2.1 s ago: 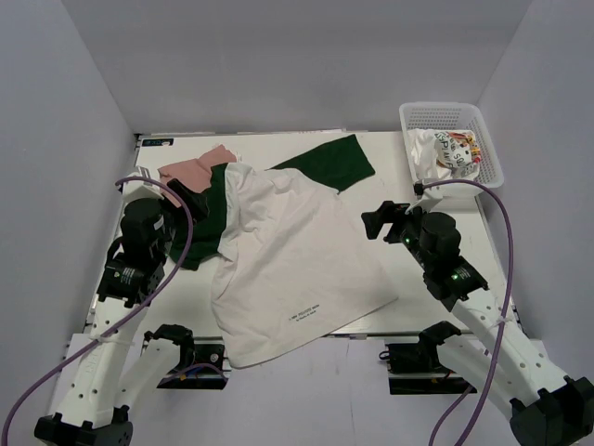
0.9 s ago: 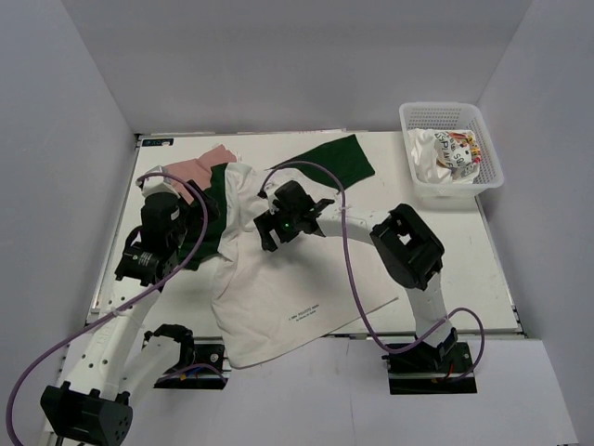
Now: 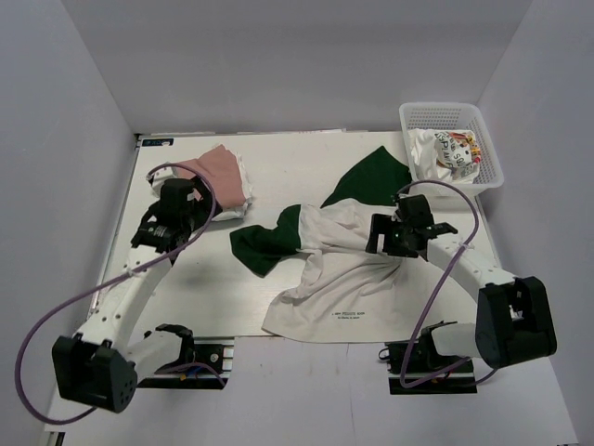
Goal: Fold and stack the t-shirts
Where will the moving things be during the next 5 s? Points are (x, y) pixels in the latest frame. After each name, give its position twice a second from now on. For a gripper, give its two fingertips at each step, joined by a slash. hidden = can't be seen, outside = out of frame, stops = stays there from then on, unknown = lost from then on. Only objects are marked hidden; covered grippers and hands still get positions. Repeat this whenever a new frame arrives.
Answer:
stack of folded pink and white t-shirts: (206, 185) (206, 185) (205, 184) (200, 175) (190, 155) (186, 151) (185, 151) (183, 151) (178, 149) (175, 149) (169, 149)
robot's left gripper: (186, 220)/(214, 202) (196, 216)/(215, 192) (194, 218)/(209, 193) (186, 207)/(200, 182) (175, 186)/(187, 162) (163, 177)/(176, 154) (160, 171)/(178, 149) (213, 124)/(237, 118) (235, 149)/(258, 147) (222, 146)/(246, 141) (213, 144)/(237, 139)
robot's right gripper: (367, 249)/(393, 251) (352, 250)/(375, 248) (351, 252)/(374, 249) (348, 248)/(370, 246) (347, 243)/(369, 241) (347, 245)/(370, 243) (347, 245)/(370, 243) (348, 245)/(371, 243) (350, 246)/(373, 245) (351, 246)/(374, 245) (352, 240)/(376, 240)

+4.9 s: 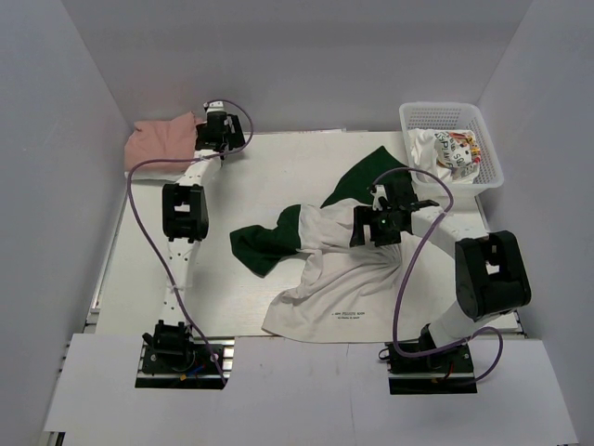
white t-shirt with green sleeves: (342, 257) (342, 257) (342, 257) (337, 249) (323, 215) (319, 210) (318, 210) (317, 207) (314, 203) (312, 197) (315, 208)
robot's left gripper: (212, 142)/(237, 136) (252, 138)/(276, 139) (329, 209)/(346, 223) (312, 207)/(336, 215) (272, 178)/(297, 175) (220, 198)/(249, 186) (178, 293)/(201, 270) (183, 266)/(194, 254) (219, 240)/(219, 240) (198, 216)/(221, 203) (223, 210)/(247, 199)
robot's right gripper: (351, 244)/(375, 243) (358, 236)/(383, 237) (371, 278)/(397, 284) (370, 261)/(397, 268) (347, 186)/(372, 187) (327, 207)/(353, 194) (327, 292)/(349, 273) (332, 312)/(354, 296) (355, 281)/(355, 281) (370, 241)/(370, 241) (385, 275)/(386, 274)

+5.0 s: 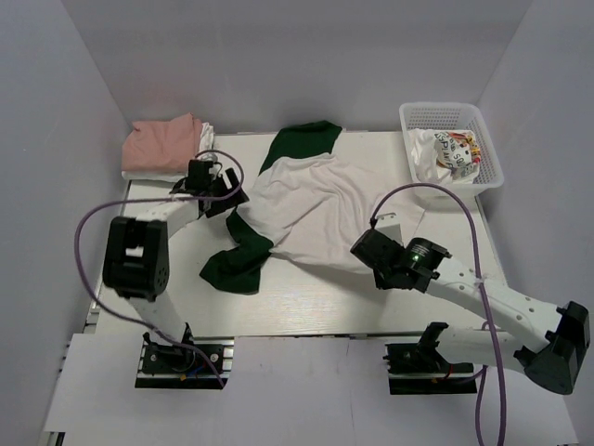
white t-shirt with green sleeves: (316, 208) (321, 216) (321, 216) (302, 201) (294, 196) (293, 196) (294, 196) (303, 199) (305, 203) stops
robot's left gripper: (225, 209)/(248, 199) (231, 199)/(255, 192) (277, 171)/(302, 172) (249, 163)/(273, 159) (235, 157)/(257, 151) (221, 189)/(247, 183) (208, 233)/(233, 219) (211, 238)/(235, 223) (220, 239)/(244, 226) (225, 283)/(240, 271) (241, 288)/(241, 288)
robot's right gripper: (384, 277)/(388, 276) (355, 272)/(387, 267) (355, 241)/(383, 244) (344, 211)/(370, 210) (343, 191)/(368, 187) (346, 249)/(373, 249) (366, 262)/(366, 262) (414, 219)/(414, 219) (374, 239)/(403, 239) (313, 265)/(331, 251) (314, 258)/(333, 245)

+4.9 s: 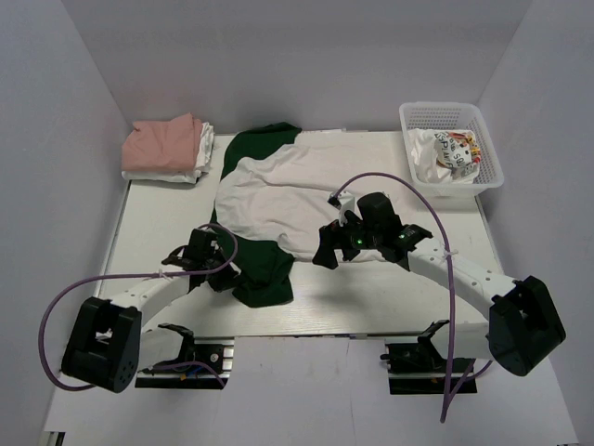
robot's left gripper: (242, 282)/(242, 282) (239, 303)/(251, 294) (224, 299)/(253, 282) (235, 220)/(262, 210) (230, 188)/(255, 181) (234, 176)/(258, 169) (211, 212)/(237, 197) (210, 297)/(232, 278) (226, 283)/(226, 283) (232, 305)/(232, 305) (233, 314)/(233, 314)
robot's right gripper: (313, 259)/(332, 246) (316, 256)/(336, 242) (324, 255)/(348, 246) (359, 227)/(386, 229) (363, 204)/(389, 205) (359, 187)/(383, 186) (362, 201)/(389, 202) (372, 207)/(397, 216) (379, 207)/(405, 218) (393, 236)/(418, 250) (396, 246)/(413, 259)

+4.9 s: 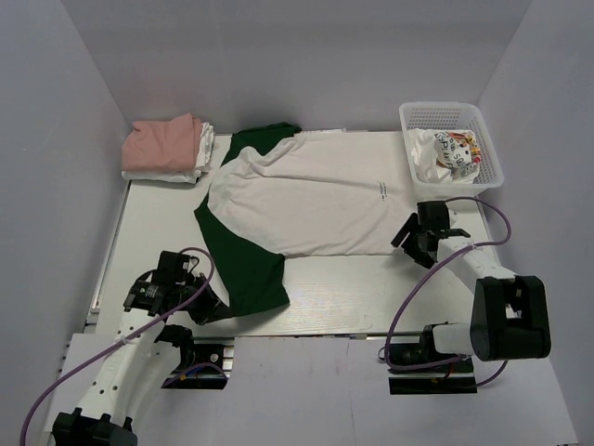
white t-shirt with green sleeves: (301, 203) (302, 208) (304, 209) (306, 201) (306, 189) (305, 186) (305, 186) (305, 187) (303, 228) (303, 241) (303, 241)
robot's left gripper: (233, 314)/(233, 314) (232, 317)/(232, 317) (242, 292)/(242, 292) (246, 218)/(246, 218) (241, 159)/(241, 159) (240, 142)/(256, 137) (229, 185)/(253, 177) (225, 220)/(247, 208) (214, 285)/(237, 265) (206, 219)/(232, 203) (223, 146)/(248, 138)
robot's right gripper: (396, 245)/(416, 259) (404, 264)/(404, 264) (407, 273)/(407, 273) (400, 233)/(400, 233) (400, 202)/(400, 202) (401, 190)/(405, 192) (365, 197)/(390, 206) (366, 217)/(391, 225) (374, 256)/(401, 264) (377, 220)/(405, 226) (370, 175)/(397, 181)

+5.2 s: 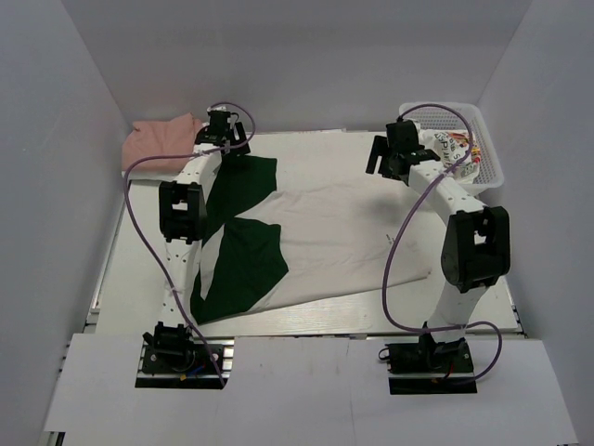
white t-shirt with green sleeves: (303, 241) (303, 241) (303, 241) (303, 241) (303, 241) (303, 241) (304, 247) (304, 257) (303, 264) stops
robot's left gripper: (220, 155)/(245, 149) (227, 154)/(237, 152) (235, 160)/(235, 160) (235, 145)/(235, 145) (238, 155)/(238, 155) (237, 159)/(237, 159) (227, 198)/(227, 198) (220, 250)/(220, 250) (213, 272)/(214, 271) (207, 282)/(229, 263) (238, 255)/(261, 243)
robot's right gripper: (374, 168)/(402, 174) (379, 176)/(407, 182) (379, 180)/(404, 189) (366, 167)/(391, 174) (370, 172)/(382, 175) (378, 181)/(378, 181) (386, 186)/(386, 186) (402, 197)/(402, 197) (409, 220)/(410, 221) (397, 231)/(425, 241) (367, 225)/(394, 229)

